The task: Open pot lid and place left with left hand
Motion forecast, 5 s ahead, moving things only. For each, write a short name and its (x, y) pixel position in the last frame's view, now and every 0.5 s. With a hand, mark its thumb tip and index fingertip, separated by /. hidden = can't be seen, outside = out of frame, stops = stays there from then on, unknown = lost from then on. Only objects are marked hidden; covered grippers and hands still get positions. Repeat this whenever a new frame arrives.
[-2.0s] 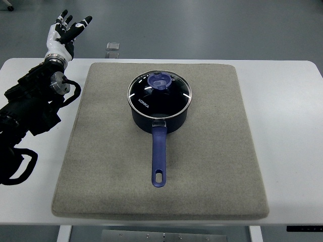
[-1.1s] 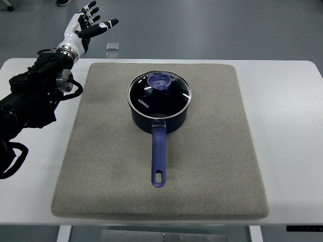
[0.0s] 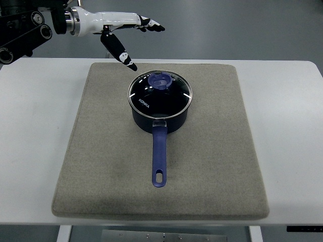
left robot hand: (136, 70)/(165, 29) (134, 78)/(166, 47) (133, 87)/(167, 66) (136, 92)/(173, 78) (147, 93)/(187, 79) (142, 96)/(181, 84) (142, 95)/(182, 83) (144, 93)/(177, 84) (144, 90)/(173, 85) (145, 88)/(172, 84) (145, 83)/(171, 79)

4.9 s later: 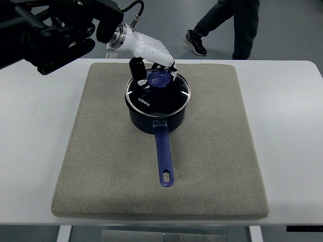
glass lid with blue knob: (158, 91) (150, 77) (124, 54) (107, 70) (91, 86) (78, 100) (83, 102) (91, 100) (98, 102) stops
left robot hand: (146, 86)/(173, 81) (139, 72)/(162, 69) (118, 52)/(135, 45) (101, 68)/(119, 61) (85, 85)/(102, 77) (72, 99)/(88, 91) (78, 102)/(93, 93) (86, 100)/(100, 91) (93, 102)/(108, 92) (91, 104)/(111, 86) (89, 106)/(115, 80)

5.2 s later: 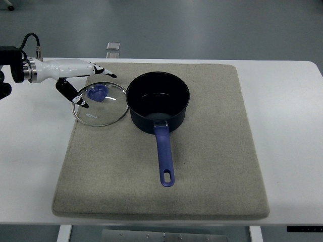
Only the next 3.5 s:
left robot hand: (88, 107)/(116, 77) (95, 42)/(97, 28) (86, 0)/(70, 0) (79, 0)/(58, 0) (83, 1)/(65, 0) (86, 2)/(71, 0) (87, 4)/(75, 1) (86, 6)/(75, 2)

